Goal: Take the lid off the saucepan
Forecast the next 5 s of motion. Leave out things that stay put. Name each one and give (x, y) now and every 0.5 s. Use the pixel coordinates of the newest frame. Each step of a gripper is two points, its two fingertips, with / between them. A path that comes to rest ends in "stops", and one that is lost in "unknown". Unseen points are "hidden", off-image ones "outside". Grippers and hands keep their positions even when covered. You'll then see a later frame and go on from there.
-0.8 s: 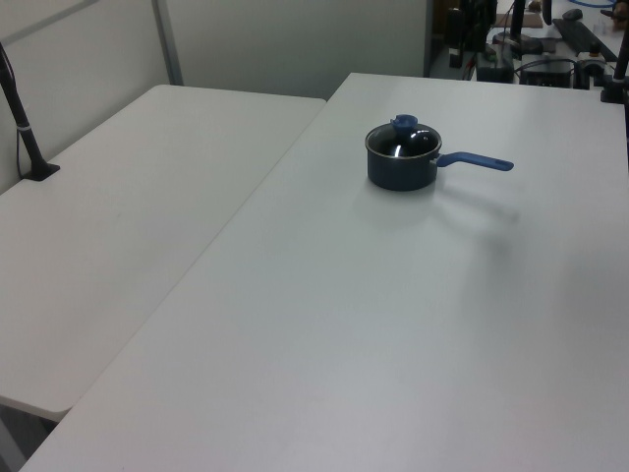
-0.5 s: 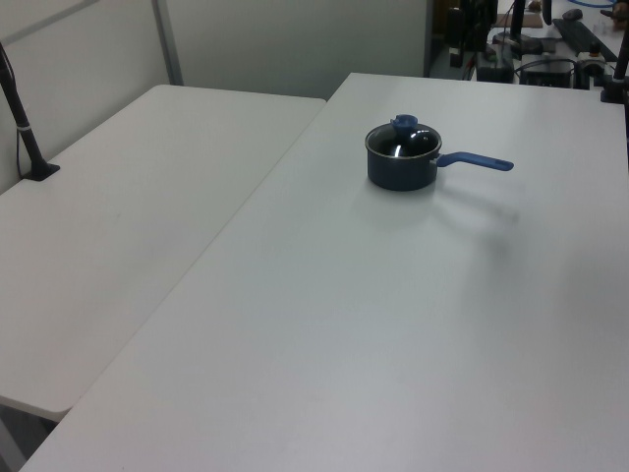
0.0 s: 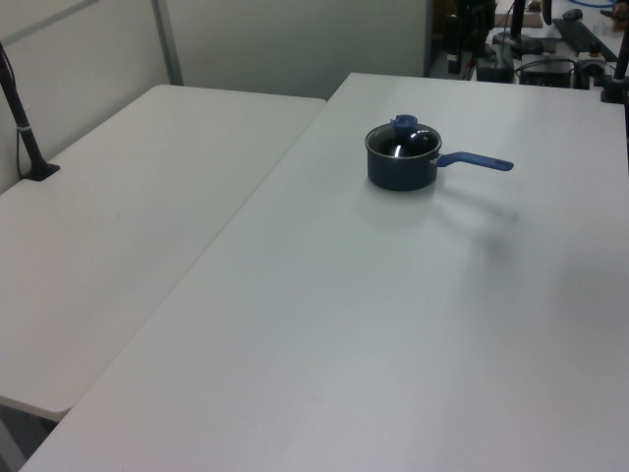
robot gripper: (453, 72)/(478, 61) (439, 74)/(463, 60) (419, 84)/(443, 69) (408, 93)/(434, 78) (403, 107)/(427, 91) (401, 122)/(424, 107) (394, 128)/(418, 112) (391, 129)/(414, 112) (390, 131)/(412, 115) (392, 133)/(408, 121) (394, 133)/(406, 122)

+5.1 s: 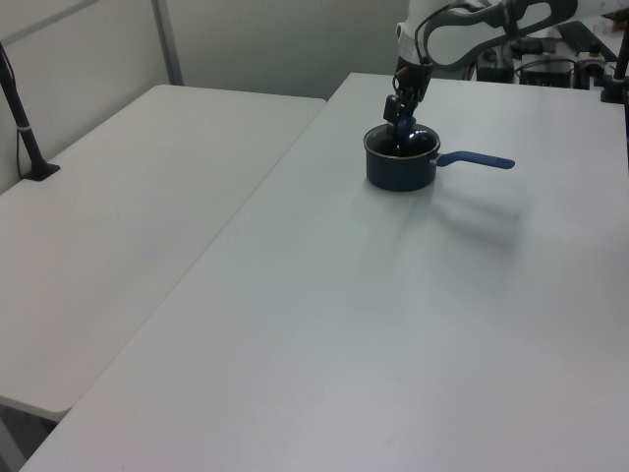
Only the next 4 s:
glass lid with blue knob: (402, 140) (401, 121) (391, 140) (381, 177) (376, 219) (376, 236) (374, 235) stops
robot gripper: (394, 133)/(406, 122) (392, 114)/(405, 103) (381, 133)/(395, 122) (370, 170)/(385, 158) (365, 215)/(378, 200) (365, 232)/(377, 217) (362, 231)/(376, 216) (363, 236)/(376, 220) (358, 230)/(374, 210)

